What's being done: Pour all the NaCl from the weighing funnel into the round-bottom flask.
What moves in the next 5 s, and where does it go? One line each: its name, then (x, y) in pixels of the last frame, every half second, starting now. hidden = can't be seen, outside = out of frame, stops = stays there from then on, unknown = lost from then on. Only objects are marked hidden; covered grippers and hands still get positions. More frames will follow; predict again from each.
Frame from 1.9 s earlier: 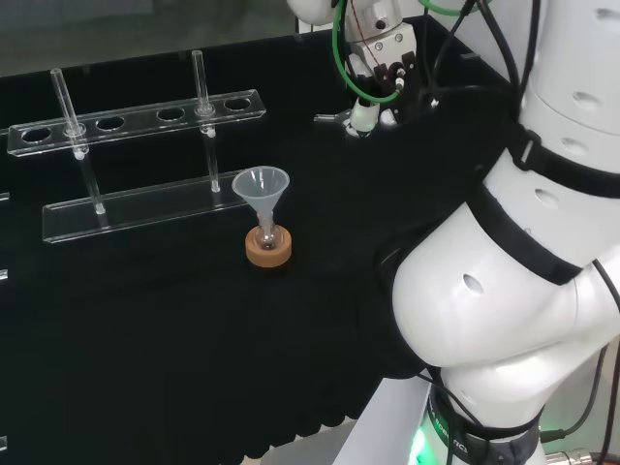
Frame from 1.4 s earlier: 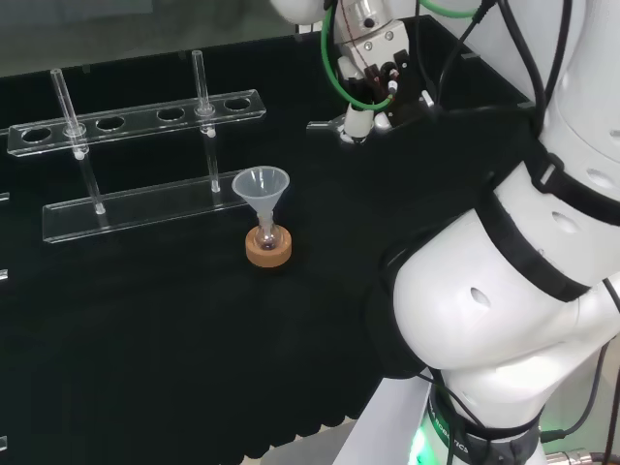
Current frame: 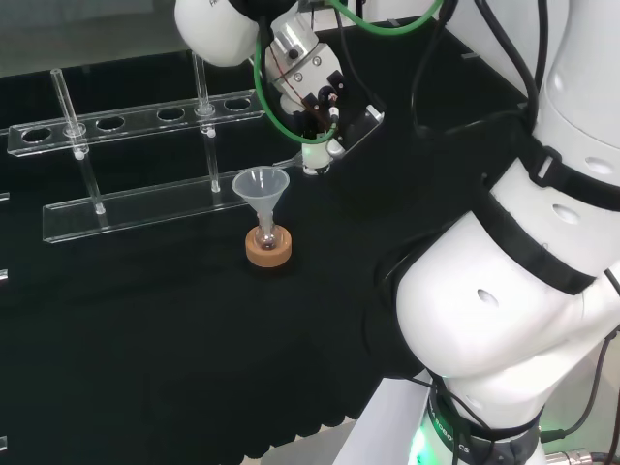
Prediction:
glass weighing funnel: (306, 160) (307, 159) (307, 158) (301, 150) (292, 140) (294, 135) (322, 148) (301, 156) (297, 158) (292, 161) (290, 163)
robot's hand: (325, 167) (327, 165) (328, 162) (323, 163) (289, 146) (316, 133) (348, 149) (315, 158) (312, 164) (311, 160) (312, 154)

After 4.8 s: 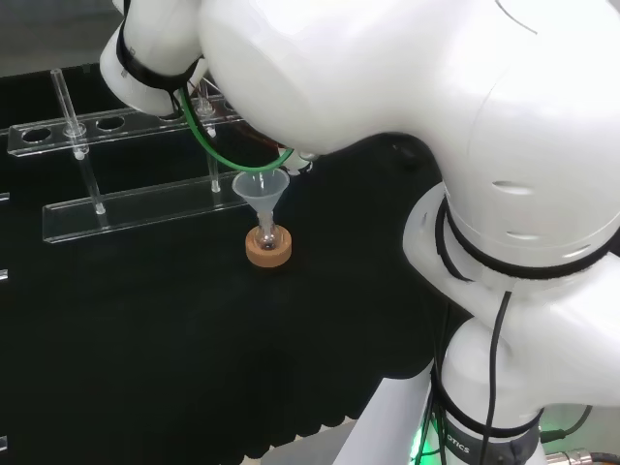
robot's hand: (310, 156) (312, 152) (314, 149) (317, 145) (317, 143) (315, 141) (312, 137) (310, 134) (305, 131) stops

